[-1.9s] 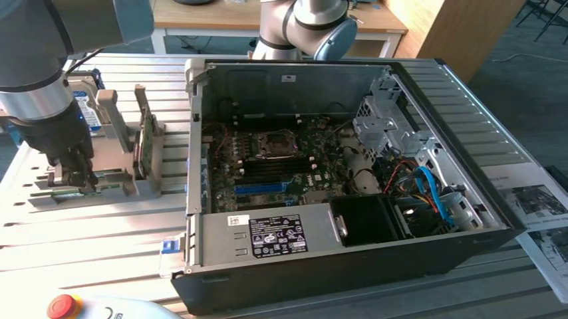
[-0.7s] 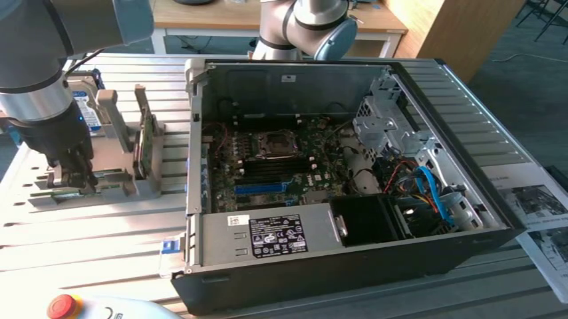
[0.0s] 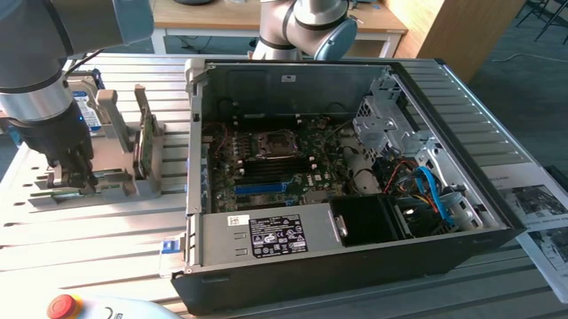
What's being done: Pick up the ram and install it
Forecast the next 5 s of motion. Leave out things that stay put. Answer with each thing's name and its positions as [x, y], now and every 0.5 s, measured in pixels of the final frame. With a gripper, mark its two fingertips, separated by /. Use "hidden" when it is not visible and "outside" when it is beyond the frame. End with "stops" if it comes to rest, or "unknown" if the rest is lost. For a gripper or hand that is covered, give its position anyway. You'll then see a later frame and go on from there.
green RAM stick: [77, 193] [77, 193] [77, 193] [77, 193] [77, 193] [76, 191] [73, 188] [70, 185] [67, 182] [64, 179] [60, 174]
gripper: [92, 186]/[90, 192] [91, 186]/[90, 192] [91, 188]/[91, 189] [91, 188]/[91, 189] [91, 188]/[91, 189] [90, 187]/[90, 188] [88, 184]/[88, 185] [86, 181]/[86, 182] [83, 177]/[83, 178] [81, 174]/[80, 175] [77, 169]/[77, 170]

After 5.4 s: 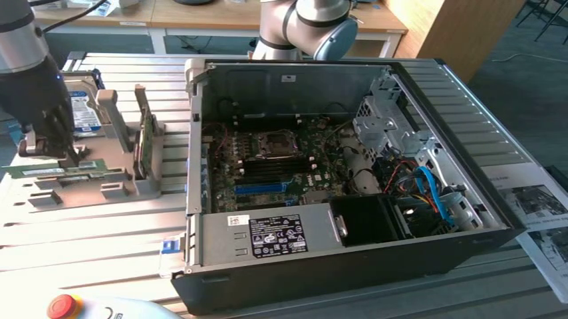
green RAM stick: [55, 169] [51, 163] [46, 156] [41, 148] [36, 141] [31, 133] [25, 124] [20, 116] [15, 107] [21, 108] [26, 109]
gripper: [74, 164]/[74, 165] [70, 158]/[70, 159] [66, 152]/[66, 153] [62, 146]/[62, 147] [58, 138]/[57, 139] [49, 124]/[49, 125] [37, 105]/[37, 106] [36, 103]/[35, 104] [37, 103]/[37, 104] [42, 104]/[42, 105] [49, 105]/[49, 106]

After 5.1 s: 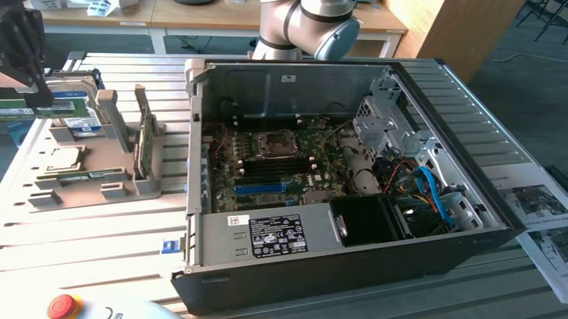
green RAM stick: [27, 109] [34, 110] [40, 111] [48, 113] [56, 115] [63, 117] [71, 118] [78, 120] [87, 122] [97, 124] [106, 126]
gripper: [51, 106]/[50, 107] [58, 107]/[58, 108] [66, 109]/[65, 110] [74, 110]/[73, 111] [82, 112]/[82, 113] [90, 114]/[90, 115] [99, 115]/[99, 116] [107, 117]/[107, 118] [116, 119]/[116, 120] [125, 121]/[124, 122] [133, 123]/[133, 124]

